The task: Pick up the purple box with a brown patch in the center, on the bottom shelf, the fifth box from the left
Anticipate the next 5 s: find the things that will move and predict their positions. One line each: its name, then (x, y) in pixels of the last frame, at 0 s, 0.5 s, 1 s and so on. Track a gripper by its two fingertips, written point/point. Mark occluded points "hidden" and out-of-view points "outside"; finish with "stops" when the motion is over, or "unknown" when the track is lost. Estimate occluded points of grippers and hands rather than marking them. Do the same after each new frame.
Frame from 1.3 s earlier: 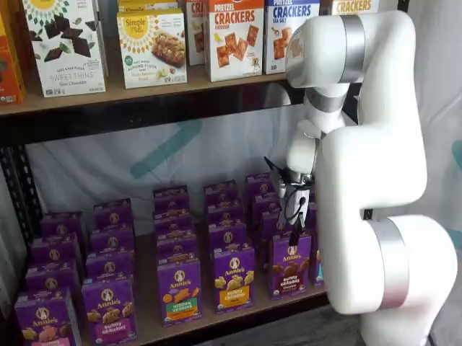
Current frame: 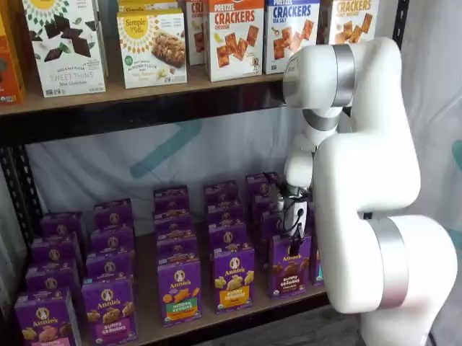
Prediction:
robot gripper: (294, 254)/(287, 240) (293, 257)/(286, 243) (292, 261)/(285, 246) (291, 262)/(285, 249) (290, 261)/(286, 251) (289, 260)/(287, 252) (290, 259)/(287, 252) (291, 258)/(287, 251) (292, 260)/(288, 253) (292, 262)/(289, 254) (293, 257)/(289, 249)

